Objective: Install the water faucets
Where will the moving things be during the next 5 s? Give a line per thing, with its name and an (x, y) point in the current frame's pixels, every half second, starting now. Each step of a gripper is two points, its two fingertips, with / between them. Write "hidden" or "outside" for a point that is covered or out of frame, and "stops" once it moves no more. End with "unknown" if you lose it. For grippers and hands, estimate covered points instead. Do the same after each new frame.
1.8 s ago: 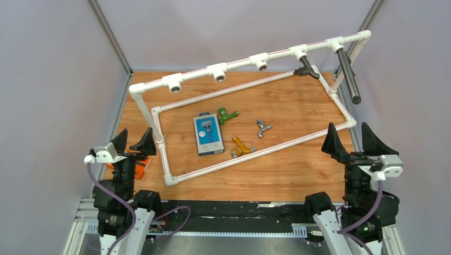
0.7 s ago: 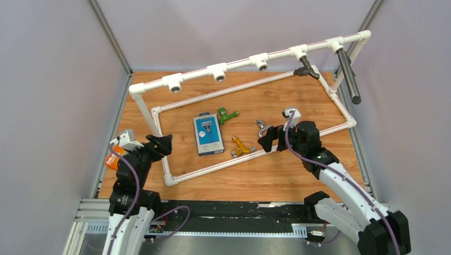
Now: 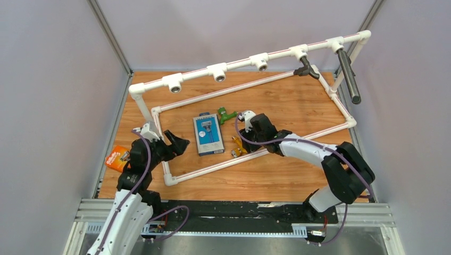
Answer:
yellow faucet with chrome knob: (242, 147) (239, 147) (234, 143) (229, 143) (224, 143) (221, 139) (219, 138) (217, 137) (215, 138) (221, 132) (227, 126)
robot's left gripper: (175, 146)/(188, 140) (185, 149)/(198, 145) (196, 147)/(208, 142) (208, 142)/(218, 135) (217, 145)/(224, 137) (218, 139)/(221, 135) (215, 138)/(218, 133) (215, 139)/(218, 135) (210, 139)/(214, 135) (150, 124)/(167, 120) (131, 128)/(152, 122)
robot's right gripper: (243, 146)/(248, 143) (239, 154)/(246, 147) (237, 148)/(239, 146) (228, 145)/(230, 143) (228, 148)/(229, 146) (224, 150)/(234, 138) (222, 149)/(232, 135) (221, 142)/(227, 133) (219, 141)/(221, 138) (226, 136)/(228, 133) (231, 129)/(235, 126)

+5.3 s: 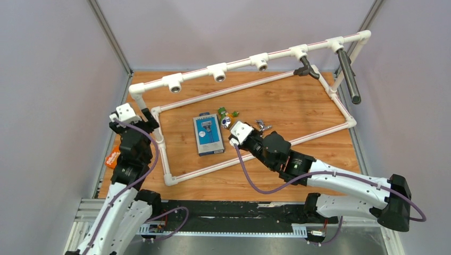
yellow faucet with chrome knob: (230, 122) (221, 119) (210, 116) (195, 117) (189, 119) (187, 117) stops
robot's left gripper: (127, 118)/(147, 110) (137, 103)/(155, 98) (142, 105)/(149, 104) (146, 110)/(153, 109) (151, 110)/(158, 110) stops
robot's right gripper: (231, 127)/(234, 123) (232, 117)/(234, 113) (224, 110)/(225, 107) (202, 111)/(201, 109) (197, 114)/(195, 113) (196, 111)/(194, 109) (195, 112)/(193, 110) (196, 112)/(194, 110) stops

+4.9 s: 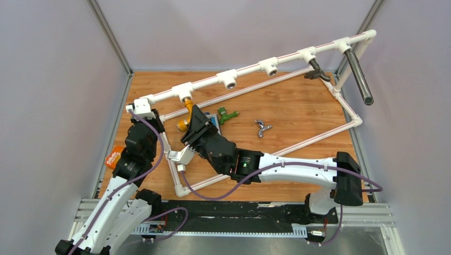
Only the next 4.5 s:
robot's right gripper: (198, 109)/(195, 107) (197, 109)/(194, 106) (194, 112)/(192, 109) (189, 113)/(189, 109) (186, 113)/(189, 109) (189, 114)/(191, 110) (191, 111)/(192, 108) (188, 113)/(190, 108) (183, 119)/(187, 114) (177, 123)/(181, 119)

